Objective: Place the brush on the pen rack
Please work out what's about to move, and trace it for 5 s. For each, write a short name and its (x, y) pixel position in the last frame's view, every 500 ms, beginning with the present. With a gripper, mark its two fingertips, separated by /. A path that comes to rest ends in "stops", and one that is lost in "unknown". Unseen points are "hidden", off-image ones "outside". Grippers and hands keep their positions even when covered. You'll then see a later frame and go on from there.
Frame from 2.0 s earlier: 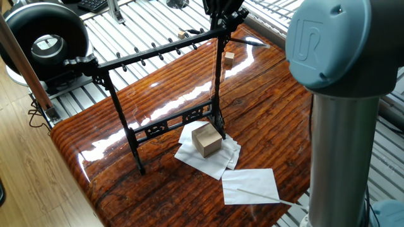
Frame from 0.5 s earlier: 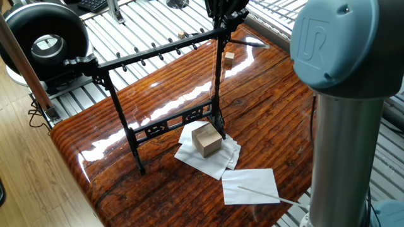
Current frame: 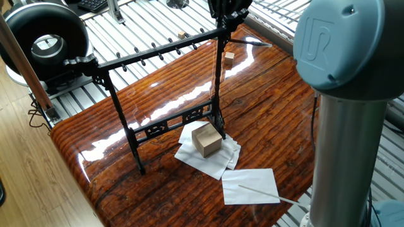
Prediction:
black calligraphy brush: (233, 41) (237, 40) (242, 38) (246, 38) (250, 38) (250, 40) (244, 46) (243, 48) stops
gripper: (222, 39)/(222, 39) (226, 38)/(226, 38) (230, 37)/(230, 37) (233, 36)/(233, 36) (236, 35)/(235, 35) (237, 37)/(236, 37) (233, 40)/(232, 40) (231, 44)/(231, 44) (232, 45)/(232, 45) stops

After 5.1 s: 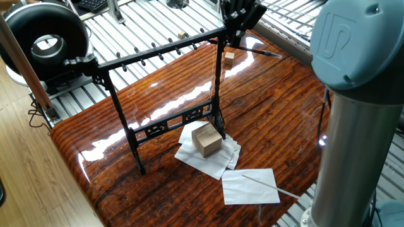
black calligraphy brush: (245, 49) (242, 48) (240, 48) (237, 45) (234, 40) (236, 39) (238, 38) (240, 39) stops
gripper: (233, 46)/(233, 46) (230, 45)/(230, 45) (227, 44)/(227, 44) (224, 40)/(223, 40) (221, 35)/(221, 35) (223, 31)/(223, 31) (225, 32)/(225, 32) (227, 34)/(227, 34) stops

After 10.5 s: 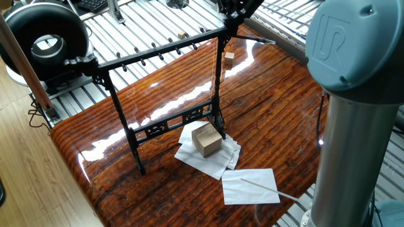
black calligraphy brush: (239, 37) (238, 36) (237, 35) (236, 34) (236, 34) (236, 34) (235, 34) (234, 34) (233, 34) stops

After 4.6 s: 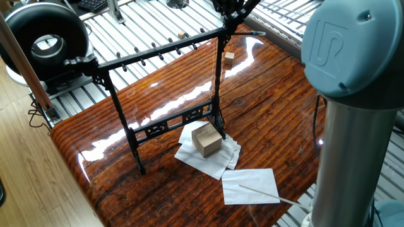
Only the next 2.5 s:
black calligraphy brush: (232, 34) (230, 34) (226, 39) (208, 65) (204, 67) (201, 69)
gripper: (229, 34)/(228, 34) (228, 34)/(228, 34) (230, 34)/(226, 33) (233, 35)/(221, 32) (231, 35)/(220, 32) (229, 29)/(221, 26)

